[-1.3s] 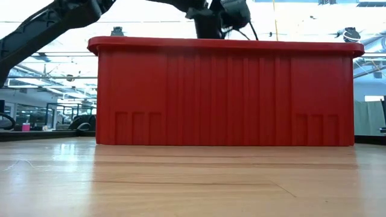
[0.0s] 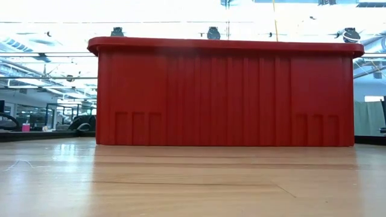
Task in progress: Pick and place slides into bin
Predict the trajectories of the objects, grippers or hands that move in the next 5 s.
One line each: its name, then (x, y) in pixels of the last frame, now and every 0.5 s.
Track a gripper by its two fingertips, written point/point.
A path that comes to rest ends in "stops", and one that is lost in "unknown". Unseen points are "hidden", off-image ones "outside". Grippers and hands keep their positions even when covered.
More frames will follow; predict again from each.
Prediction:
left gripper: outside outside outside outside (17, 2)/(14, 2) (20, 7)/(18, 7) (21, 9)/(18, 9) (29, 27)/(27, 27) (12, 25)/(10, 25) (13, 27)/(11, 27) (17, 28)/(14, 28)
right gripper: outside outside outside outside outside (343, 5)/(385, 8) (349, 10)/(385, 12) (346, 11)/(385, 14) stops

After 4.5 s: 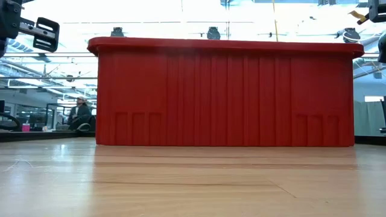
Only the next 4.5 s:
left gripper: (13, 27)/(11, 27) (17, 28)/(14, 28) (21, 29)/(18, 29) (24, 31)/(22, 31) stops

